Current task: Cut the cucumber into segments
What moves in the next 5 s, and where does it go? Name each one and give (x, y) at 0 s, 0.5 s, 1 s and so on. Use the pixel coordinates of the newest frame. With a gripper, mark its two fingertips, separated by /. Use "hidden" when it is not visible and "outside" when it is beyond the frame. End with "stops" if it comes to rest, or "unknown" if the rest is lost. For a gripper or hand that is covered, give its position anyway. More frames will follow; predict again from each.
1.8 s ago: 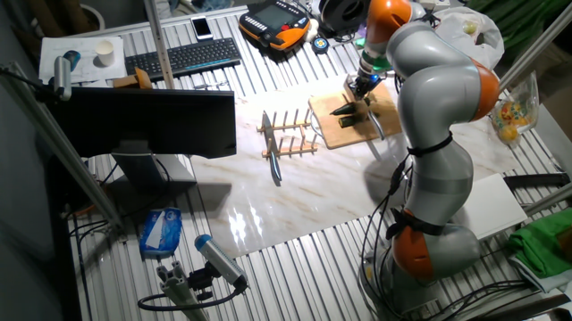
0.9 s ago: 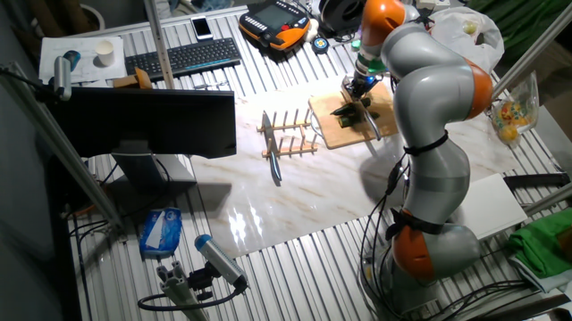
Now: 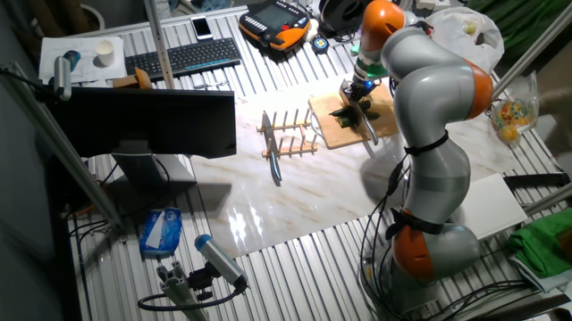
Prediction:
robot gripper: (349, 103)/(353, 103) (350, 105)/(354, 104) (351, 106)/(355, 106) (352, 107)/(356, 107) (354, 105)/(358, 104) (354, 104)/(358, 103) (357, 103)/(360, 103) (362, 101)/(366, 100) (362, 97)/(366, 96) (360, 94)/(364, 93) (354, 95)/(358, 94)

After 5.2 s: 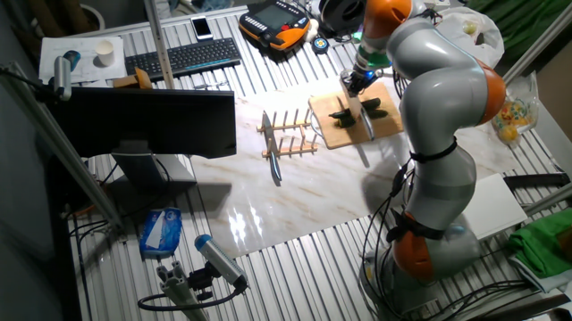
steel cleaver: (356, 105) (352, 107) (351, 108) (351, 108) (351, 106) (348, 108) (343, 113) (338, 118) stops
robot gripper: (350, 95)/(354, 95) (347, 97)/(350, 96) (347, 97)/(350, 96) (347, 97)/(351, 96) (348, 96)/(351, 95) (343, 97)/(347, 96) (339, 101)/(343, 100) (335, 105)/(339, 105) stops

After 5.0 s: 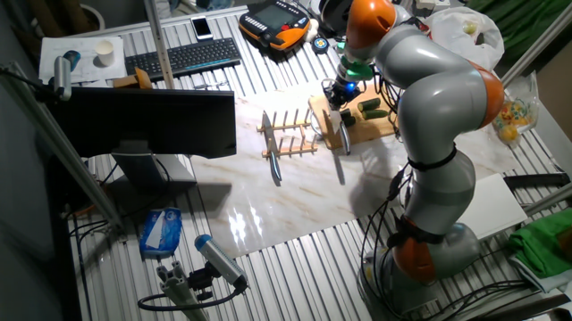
steel cleaver: (337, 120) (335, 120) (331, 119) (322, 124) (313, 129) (306, 133) (306, 135) (306, 136) (306, 137) stops
robot gripper: (333, 109)/(336, 108) (332, 109)/(335, 108) (329, 108)/(333, 107) (320, 112)/(324, 111) (312, 116)/(315, 116) (305, 120)/(308, 120) (304, 121)/(307, 121) (303, 123)/(307, 123) (303, 124)/(307, 124) stops

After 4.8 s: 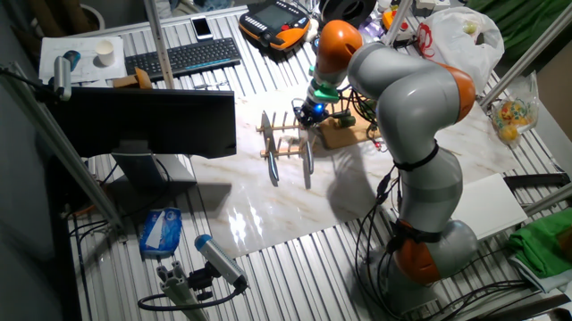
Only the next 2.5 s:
robot gripper: (304, 128)/(307, 128) (300, 128)/(309, 128) (298, 127)/(311, 127) (299, 121)/(315, 123) (308, 111)/(323, 112) (315, 110)/(328, 109)

